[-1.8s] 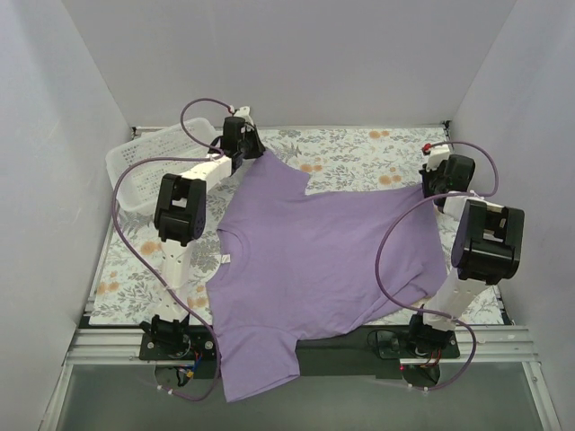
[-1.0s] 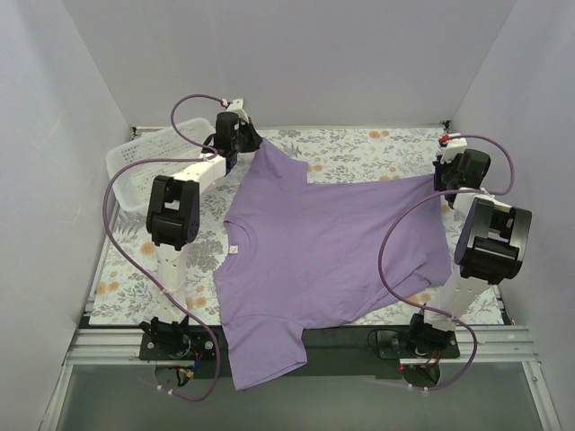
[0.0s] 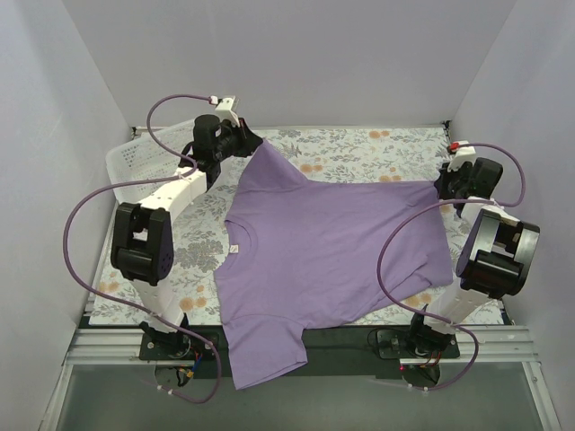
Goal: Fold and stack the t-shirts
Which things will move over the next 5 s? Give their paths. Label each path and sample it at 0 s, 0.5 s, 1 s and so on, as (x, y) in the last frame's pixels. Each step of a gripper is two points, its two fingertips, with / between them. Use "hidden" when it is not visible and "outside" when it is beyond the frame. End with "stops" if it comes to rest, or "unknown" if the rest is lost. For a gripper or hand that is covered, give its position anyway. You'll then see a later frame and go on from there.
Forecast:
purple t-shirt: (319, 253) (319, 254) (319, 255) (319, 257) (319, 259) (319, 262) (319, 265) (319, 267) stops
robot's left gripper: (266, 140)/(266, 140) (265, 148)/(265, 148) (260, 157)/(260, 157) (256, 162)/(256, 162) (253, 169)/(253, 169) (250, 179)/(250, 179) (248, 189)/(248, 189) (245, 193)/(245, 193) (244, 199)/(244, 199) (244, 201)/(244, 201) (245, 204)/(245, 204)
robot's right gripper: (437, 182)/(437, 182) (440, 187)/(440, 187) (443, 188)/(443, 188) (444, 189)/(444, 189) (443, 193)/(443, 193) (445, 195)/(445, 195) (444, 198)/(444, 198) (445, 201)/(445, 201) (444, 206)/(444, 206) (444, 206)/(444, 206) (443, 209)/(451, 208)

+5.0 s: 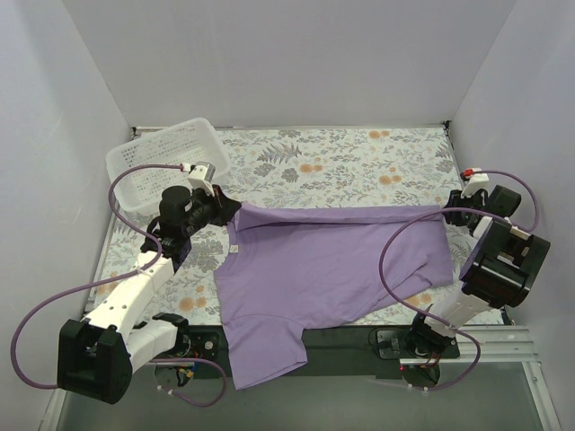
robot's left gripper: (245, 205)/(245, 205) (247, 208)/(247, 208) (249, 215)/(249, 215) (254, 232)/(254, 232) (257, 243)/(257, 243) (250, 245)/(264, 229) (270, 234)/(282, 221) (280, 241)/(289, 232) (286, 241)/(288, 239) (291, 245)/(292, 244) (296, 257)/(298, 256)
robot's right gripper: (443, 209)/(452, 208) (435, 213)/(458, 208) (427, 218)/(448, 212) (425, 219)/(445, 213) (423, 220)/(443, 214) (418, 223)/(437, 217) (412, 226)/(429, 220) stops

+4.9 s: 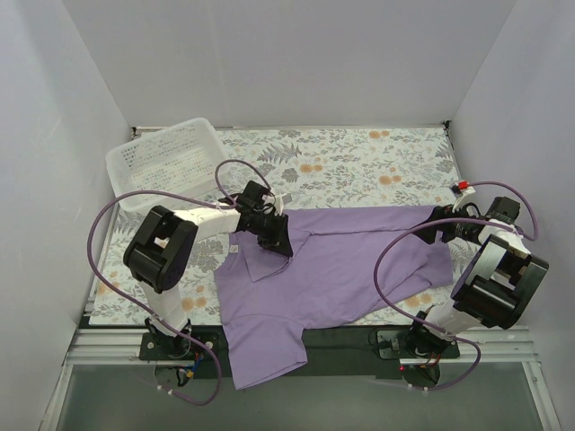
purple t-shirt: (319, 270) (319, 270) (319, 270) (319, 270) (319, 270) (319, 270) (320, 269) (328, 261) stops
robot's left gripper: (295, 256)/(297, 254) (302, 262)/(308, 256) (274, 229)/(290, 219) (240, 241)/(259, 230) (240, 240)/(259, 229) (237, 240)/(257, 229) (237, 240)/(255, 228) (229, 233)/(242, 217) (235, 229)/(244, 213) (230, 227)/(239, 211) (226, 228)/(236, 210)
robot's right gripper: (411, 229)/(427, 223) (411, 229)/(427, 223) (416, 225)/(434, 219) (433, 208)/(451, 210) (429, 209)/(443, 211) (433, 207)/(441, 208) (435, 204)/(435, 204) (435, 188)/(436, 188) (430, 182)/(451, 180) (423, 197)/(450, 188) (411, 215)/(437, 202)

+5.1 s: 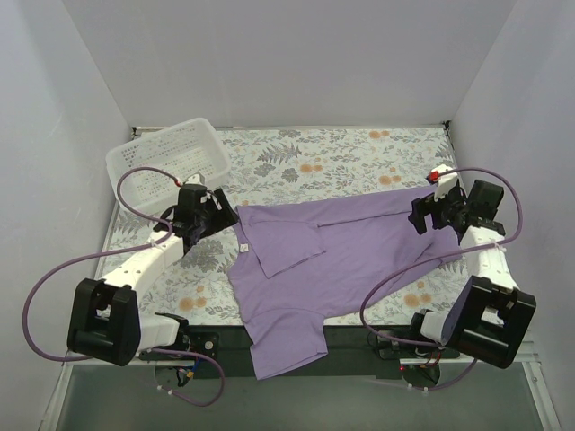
robot's left gripper: (226, 228)/(236, 210) (229, 227)/(235, 213) (234, 217)/(240, 206) (238, 206)/(242, 200) (243, 209)/(246, 205) (243, 199)/(243, 199) (242, 192)/(242, 192) (239, 193)/(248, 184) (224, 203)/(237, 187) (221, 227)/(235, 212) (220, 225)/(234, 211)
robot's right gripper: (410, 216)/(435, 202) (401, 222)/(425, 208) (400, 223)/(424, 210) (400, 224)/(423, 211) (400, 224)/(423, 211) (400, 225)/(423, 211) (399, 225)/(423, 212) (399, 229)/(421, 215) (413, 243)/(433, 223) (421, 233)/(440, 228) (416, 237)/(432, 238)

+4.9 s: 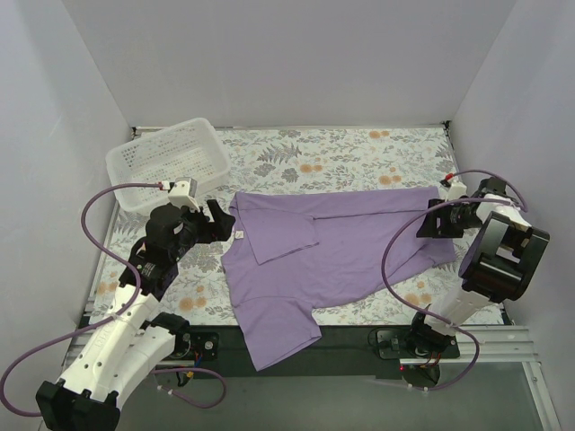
purple t-shirt: (324, 253) (324, 253) (324, 253) (324, 253) (324, 253) (324, 253) (324, 251) (325, 241) (327, 222) stops
robot's left gripper: (220, 225)/(234, 211) (220, 225)/(234, 211) (228, 229)/(242, 215) (234, 231)/(249, 218) (234, 231)/(248, 218) (234, 231)/(248, 218) (234, 231)/(248, 218) (234, 231)/(248, 218) (233, 231)/(247, 217) stops
robot's right gripper: (417, 234)/(433, 236) (417, 239)/(432, 241) (396, 209)/(410, 198) (343, 186)/(348, 174) (297, 192)/(303, 182) (290, 195)/(295, 188) (289, 197)/(290, 196) (296, 172)/(296, 172) (305, 148)/(323, 137) (405, 160)/(429, 152) (397, 169)/(411, 159)

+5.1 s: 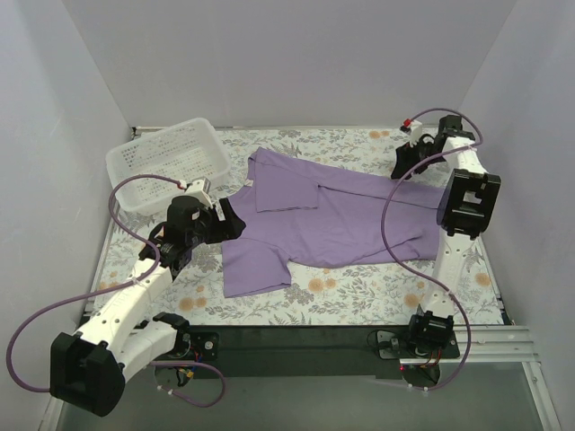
purple t-shirt: (327, 222) (327, 222) (331, 215) (336, 206) stops
robot's left gripper: (232, 233)/(245, 217) (232, 233)/(245, 216) (232, 233)/(245, 216) (232, 235)/(245, 219) (245, 242)/(253, 226) (248, 269)/(253, 256) (253, 284)/(257, 275) (252, 276)/(252, 276) (257, 271)/(257, 271) stops
robot's right gripper: (390, 176)/(403, 167) (387, 182)/(393, 178) (392, 174)/(392, 174) (394, 153)/(413, 143) (384, 202)/(394, 181) (381, 245)/(390, 228) (382, 247)/(392, 232) (390, 245)/(403, 231) (426, 214)/(440, 206) (430, 203)/(443, 200) (429, 207)/(436, 206)

